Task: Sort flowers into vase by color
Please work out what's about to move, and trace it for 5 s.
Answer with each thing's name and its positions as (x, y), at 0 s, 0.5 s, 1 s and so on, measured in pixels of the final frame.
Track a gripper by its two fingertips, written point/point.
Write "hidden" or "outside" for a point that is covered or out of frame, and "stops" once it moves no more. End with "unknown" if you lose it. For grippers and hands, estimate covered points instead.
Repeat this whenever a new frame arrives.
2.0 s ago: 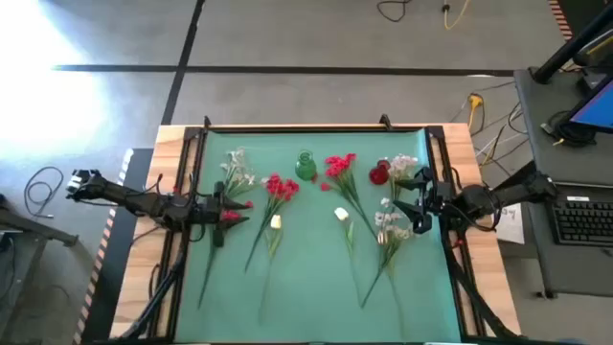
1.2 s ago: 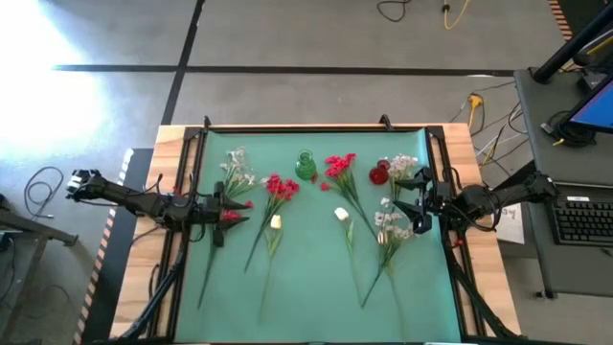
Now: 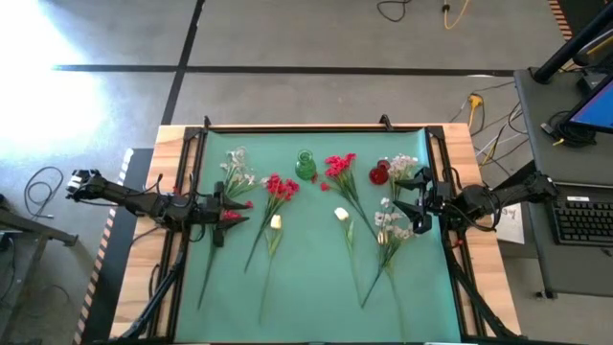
robot's left gripper: (249, 209)/(249, 218) (249, 209)/(249, 218) (249, 209)/(249, 218) (239, 196)/(235, 203) (242, 190)/(240, 195) (250, 194)/(249, 199) (246, 186)/(246, 190) (248, 185)/(249, 191) (247, 186)/(249, 194) (250, 188)/(252, 196) (255, 191)/(257, 199)
robot's right gripper: (390, 204)/(391, 186) (390, 204)/(391, 186) (390, 204)/(391, 186) (395, 190)/(394, 177) (388, 196)/(394, 185) (369, 200)/(375, 191) (341, 225)/(352, 217) (331, 242)/(344, 233) (333, 245)/(347, 236) (341, 241)/(353, 234) (345, 240)/(346, 239)

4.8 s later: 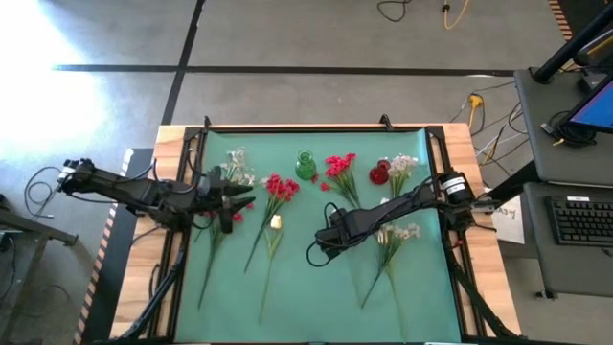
white tulip: (350, 245) (349, 245) (322, 223) (320, 168) (320, 122) (324, 119) (321, 123) (321, 127) (320, 132) (320, 137) (320, 139)
robot's left gripper: (253, 190)/(256, 198) (255, 191)/(258, 200) (256, 192)/(258, 200) (257, 196)/(259, 203) (254, 198)/(257, 204) (256, 200)/(260, 207) (256, 198)/(260, 204) (256, 197)/(260, 204) (256, 197)/(260, 204) (259, 207)/(266, 214) (257, 225)/(265, 234)
robot's right gripper: (345, 241)/(350, 238) (344, 238)/(344, 238) (317, 215)/(317, 215) (296, 158)/(297, 158) (324, 115)/(324, 114) (325, 115)/(326, 115) (323, 119)/(324, 118) (319, 128)/(324, 124) (321, 139)/(330, 132) (327, 157)/(338, 148) (326, 172)/(335, 162)

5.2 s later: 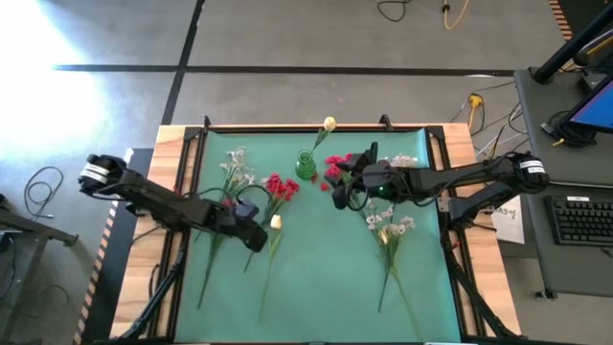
red flower sprig: (272, 206) (272, 206) (272, 206) (272, 206) (274, 202) (272, 187) (258, 155) (241, 126) (234, 113) (233, 111) (227, 110)
robot's left gripper: (258, 224)/(266, 233) (263, 219)/(272, 227) (262, 216)/(270, 224) (266, 219)/(270, 223) (267, 219)/(267, 219) (261, 201)/(261, 201) (258, 175)/(258, 175) (242, 139)/(242, 139) (235, 119)/(235, 119) (239, 122)/(239, 122) (234, 124)/(234, 124)

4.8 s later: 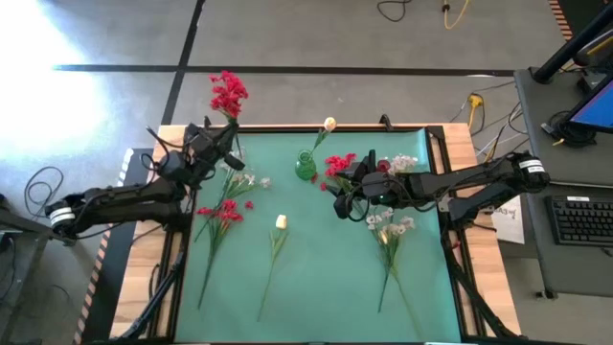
red flower sprig: (231, 111) (222, 108) (221, 108) (231, 115) (240, 122) stops
robot's left gripper: (236, 123)/(236, 123) (230, 122)/(230, 122) (230, 121)/(231, 122) (232, 123)/(237, 127) (237, 133)/(248, 142) (235, 144)/(245, 153) (250, 178)/(251, 188) (252, 191)/(250, 202) (258, 193)/(257, 205) stops
robot's right gripper: (327, 185)/(335, 174) (327, 185)/(335, 174) (327, 185)/(335, 174) (327, 185)/(335, 174) (326, 190)/(333, 178) (329, 197)/(336, 185) (353, 229)/(361, 219) (372, 265)/(383, 259) (385, 259)/(399, 255) (384, 260)/(396, 256) (388, 258)/(394, 256)

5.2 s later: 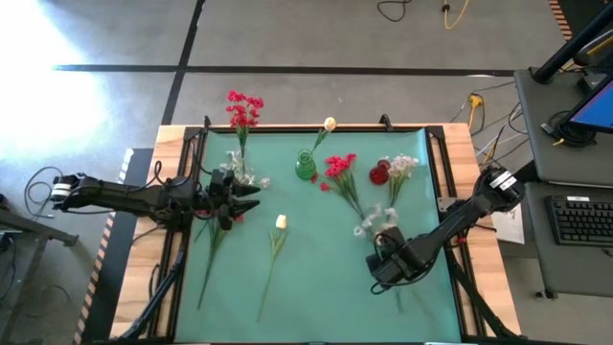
pale pink blossom sprig: (383, 243) (380, 243) (372, 204) (397, 158) (406, 122) (401, 122) (394, 123) (383, 123) (372, 124) (391, 121) (403, 120)
robot's right gripper: (389, 258)/(392, 257) (389, 255)/(389, 255) (379, 218)/(379, 218) (396, 170)/(397, 170) (405, 138)/(406, 138) (405, 134)/(406, 134) (398, 139)/(398, 139) (380, 140)/(381, 139) (374, 138)/(374, 138) (395, 137)/(395, 137) (403, 136)/(403, 136)

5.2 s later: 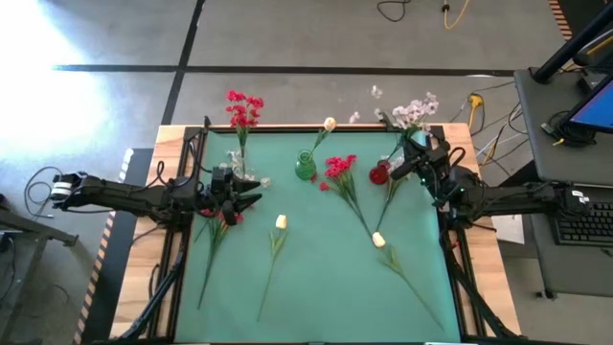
pale pink blossom sprig: (404, 121) (399, 125) (383, 127) (385, 122) stops
white tulip: (274, 255) (274, 255) (274, 255) (274, 255) (274, 255) (274, 255) (272, 256) (274, 250) (280, 239) (288, 193) (295, 152)
robot's left gripper: (261, 185)/(262, 195) (261, 185)/(262, 195) (261, 185)/(262, 196) (271, 198)/(271, 209) (269, 240)/(276, 249) (267, 242)/(277, 252) (269, 247)/(277, 254) (272, 250)/(274, 252) (279, 244)/(279, 244) (299, 203)/(299, 203) (297, 136)/(297, 136)
robot's right gripper: (403, 136)/(403, 136) (397, 139)/(401, 138) (392, 144)/(400, 140) (387, 149)/(399, 142) (384, 159)/(396, 150) (381, 165)/(393, 155) (381, 167)/(392, 157) (380, 168)/(391, 158) (378, 175)/(388, 163) (377, 183)/(385, 170) (371, 186)/(379, 173)

